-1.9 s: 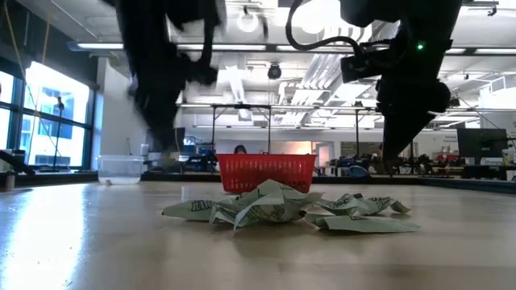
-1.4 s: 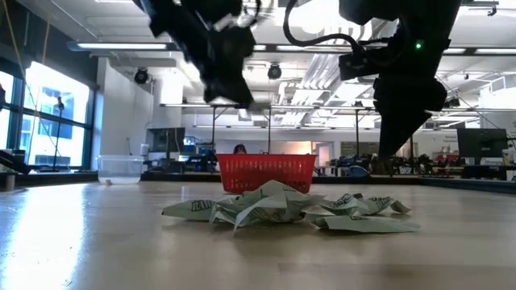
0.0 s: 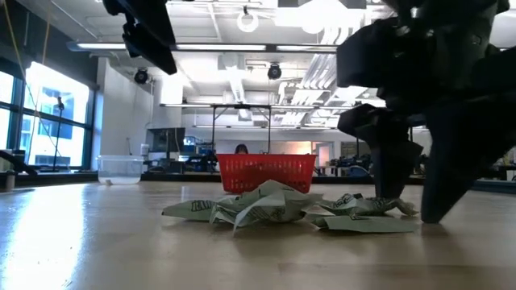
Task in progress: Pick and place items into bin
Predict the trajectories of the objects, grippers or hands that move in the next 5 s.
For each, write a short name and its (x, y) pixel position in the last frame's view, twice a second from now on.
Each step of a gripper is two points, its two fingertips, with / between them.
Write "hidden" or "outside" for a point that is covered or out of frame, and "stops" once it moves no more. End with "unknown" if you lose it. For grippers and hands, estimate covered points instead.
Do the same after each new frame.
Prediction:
crumpled paper scrap: (389, 206) (328, 189) (279, 177) stops
crumpled paper scrap: (244, 204) (244, 204) (244, 204) (244, 204) (245, 202) (254, 182) (269, 132) (263, 168) (263, 174) stops
crumpled paper scrap: hidden hidden hidden hidden hidden hidden hidden hidden hidden (292, 193) (285, 176)
crumpled paper scrap: (285, 195) (285, 195) (285, 195) (288, 195) (297, 196) stops
robot's left gripper: (175, 74)/(175, 42) (179, 73)/(182, 42) (209, 87)/(209, 54) (250, 168)/(256, 149) (258, 206)/(255, 212) (252, 160)/(253, 161) (271, 112)/(271, 111) (250, 125)/(251, 113) (202, 107)/(187, 97) (174, 100)/(157, 93) (163, 91)/(148, 86)
robot's right gripper: (412, 226)/(376, 215) (333, 149)/(333, 148) (278, 122)/(283, 127) (332, 83)/(334, 87) (360, 88)/(364, 95) (364, 97)/(367, 97) (381, 128)/(375, 126) (326, 112)/(323, 126) (287, 151)/(297, 162) (282, 220)/(300, 218) (334, 186)/(334, 186)

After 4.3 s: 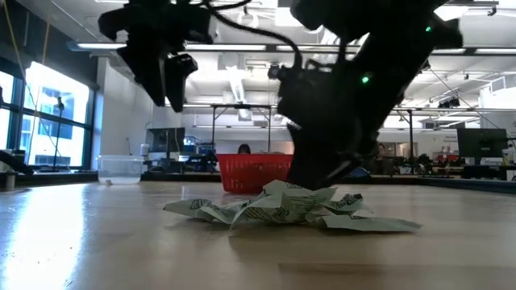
crumpled paper scrap: (295, 199) (288, 183) (280, 167) (278, 164) stops
crumpled paper scrap: (203, 210) (203, 210) (203, 210) (203, 210) (203, 210) (204, 210) (198, 198) (241, 127) (257, 143) (260, 163) (260, 163)
robot's left gripper: (180, 112)/(162, 106) (164, 92)/(148, 86) (168, 89)/(156, 83) (180, 108)/(171, 87) (225, 130)/(199, 109) (218, 188)/(167, 177) (219, 213)/(204, 217) (245, 124)/(244, 124) (248, 132)/(247, 129) (194, 94)/(181, 81) (191, 78)/(175, 66)
robot's right gripper: (287, 205)/(306, 199) (315, 217)/(316, 216) (288, 96)/(288, 96) (265, 104)/(277, 117) (311, 65)/(315, 81) (335, 48)/(341, 70) (343, 69)/(350, 77) (341, 74)/(351, 74) (335, 74)/(339, 81) (361, 110)/(325, 127) (367, 187)/(318, 182)

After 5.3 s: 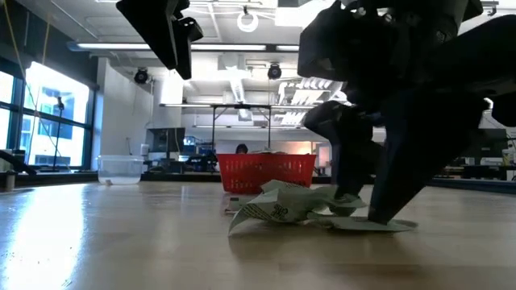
crumpled paper scrap: (253, 203) (259, 201) (264, 200) (264, 200) (269, 194) (276, 155) (275, 143) (272, 153) stops
crumpled paper scrap: (295, 195) (264, 199) (232, 203) (233, 203) (231, 205) (229, 205) (229, 205) (229, 205) (229, 205) (230, 184) (231, 150)
flattish paper scrap: (364, 223) (353, 220) (342, 217) stops
crumpled paper scrap: (339, 205) (310, 203) (282, 201) (282, 203) (278, 205) (268, 203) stops
robot's left gripper: (189, 79)/(174, 67) (192, 79)/(180, 70) (193, 79)/(185, 72) (192, 80)/(185, 72) (193, 80)/(184, 73) (193, 79)/(184, 72) (193, 103)/(179, 82) (214, 128)/(223, 107) (201, 181)/(213, 168) (217, 213)/(230, 213) (212, 214)/(211, 220)
robot's right gripper: (371, 222)/(336, 212) (311, 171)/(311, 171) (305, 160)/(298, 170) (280, 177)/(300, 188) (287, 224)/(296, 220) (281, 126)/(282, 126) (280, 134)/(290, 136) (318, 115)/(335, 116) (327, 124)/(345, 125) (351, 121)/(365, 119) (360, 122)/(376, 116)

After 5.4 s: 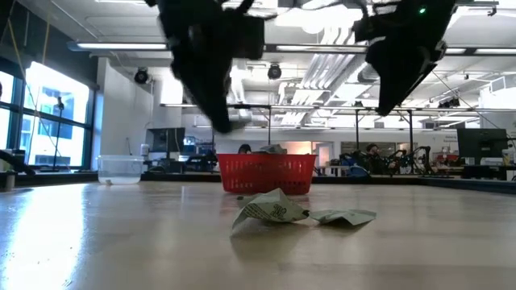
crumpled paper scrap: (272, 153) (272, 153) (272, 153) (272, 153) (269, 154) (265, 155) (262, 158) (261, 164) (255, 166) stops
crumpled paper scrap: (232, 122) (258, 149) (263, 157) (263, 158) (261, 157) (258, 157) (256, 158) (254, 164) (245, 167) stops
robot's left gripper: (227, 139)/(227, 138) (258, 128)/(260, 126) (228, 132)/(236, 124) (170, 84)/(174, 76) (143, 100)/(148, 94) (155, 94)/(160, 87) (159, 90)/(165, 82) (159, 90)/(165, 83) (159, 91)/(165, 84) (160, 88)/(165, 80) (200, 100)/(202, 82)
robot's right gripper: (384, 116)/(395, 105) (386, 108)/(398, 101) (371, 109)/(375, 107) (296, 125)/(304, 131) (280, 145)/(280, 145) (268, 149)/(268, 149) (250, 147)/(250, 147) (259, 149)/(259, 149) (251, 152)/(251, 152) (252, 99)/(252, 100) (358, 91)/(344, 114)

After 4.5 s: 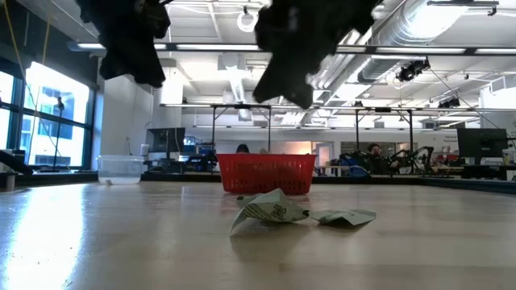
flattish paper scrap: (342, 217) (342, 217) (342, 217) (343, 216) (341, 196) (304, 127) (289, 141) (274, 154) stops
robot's left gripper: (160, 88)/(165, 80) (200, 100)/(202, 82) (159, 90)/(152, 48) (161, 78)/(155, 42) (181, 85)/(182, 58) (204, 100)/(209, 80) (187, 116)/(188, 102) (211, 119)/(214, 95) (257, 168)/(294, 145) (247, 185)/(295, 165) (242, 217)/(289, 206)
robot's right gripper: (252, 99)/(252, 100) (358, 91)/(344, 114) (392, 175)/(329, 168) (363, 239)/(319, 223) (359, 238)/(354, 235) (302, 123)/(302, 122) (281, 143)/(287, 146) (368, 110)/(375, 117) (463, 102)/(458, 101) outside outside

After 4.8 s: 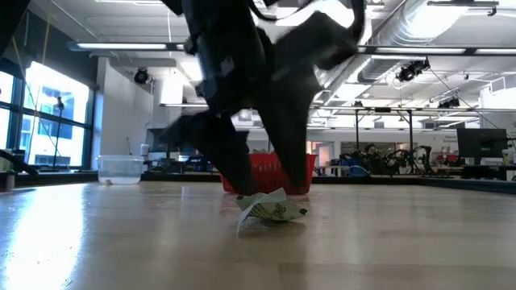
crumpled paper scrap: (264, 202) (265, 182) (266, 161) (287, 76) (269, 120) (266, 145) (266, 161) stops
crumpled paper scrap: (272, 209) (277, 211) (282, 213) (282, 212) (282, 212) (282, 212) (282, 212) (283, 213) (276, 213) (255, 211) (260, 156)
robot's left gripper: (251, 202)/(301, 185) (237, 220)/(264, 215) (277, 171)/(282, 168) (310, 56)/(312, 53) (272, 126)/(273, 126) (267, 141)/(276, 139) (252, 123)/(273, 109) (255, 156)/(315, 126) (246, 201)/(315, 180) (228, 228)/(260, 228) (274, 139)/(278, 138)
robot's right gripper: outside outside outside outside outside (514, 136)/(512, 134) outside outside outside outside outside

